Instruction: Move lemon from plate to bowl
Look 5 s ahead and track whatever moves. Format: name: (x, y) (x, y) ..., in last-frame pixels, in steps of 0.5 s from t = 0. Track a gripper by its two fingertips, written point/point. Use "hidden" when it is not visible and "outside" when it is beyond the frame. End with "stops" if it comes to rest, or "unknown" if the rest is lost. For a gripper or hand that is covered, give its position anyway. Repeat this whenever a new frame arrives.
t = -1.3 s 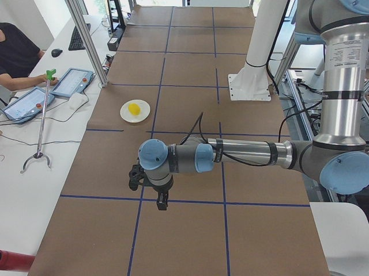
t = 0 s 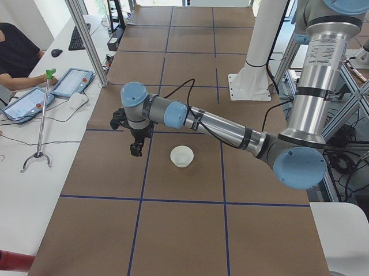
yellow lemon: hidden hidden hidden (134, 109) (134, 109) (134, 109) (134, 109) (135, 110) (137, 111) (142, 117) (161, 132)
robot's left gripper: (140, 155)/(149, 138) (143, 128)/(150, 116) (137, 117)/(145, 106) (130, 109)/(139, 100) (129, 109)/(137, 100) (129, 113)/(137, 104) (129, 114)/(137, 105) (129, 113)/(135, 105) (126, 111)/(131, 103) (138, 125)/(143, 116) (160, 148)/(162, 138)

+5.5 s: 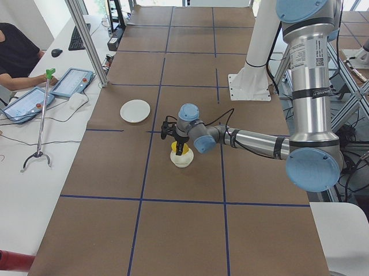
yellow lemon: (179, 148) (185, 152) (186, 154) (186, 157) (185, 157) (184, 157) (184, 157) hidden hidden hidden hidden
robot's left gripper: (177, 154)/(178, 143) (183, 158)/(184, 147) (184, 158)/(185, 147) (187, 155)/(188, 141) (179, 154)/(183, 139) (160, 161)/(168, 146) (162, 194)/(168, 175) (175, 218)/(179, 196) (173, 215)/(176, 193) stops

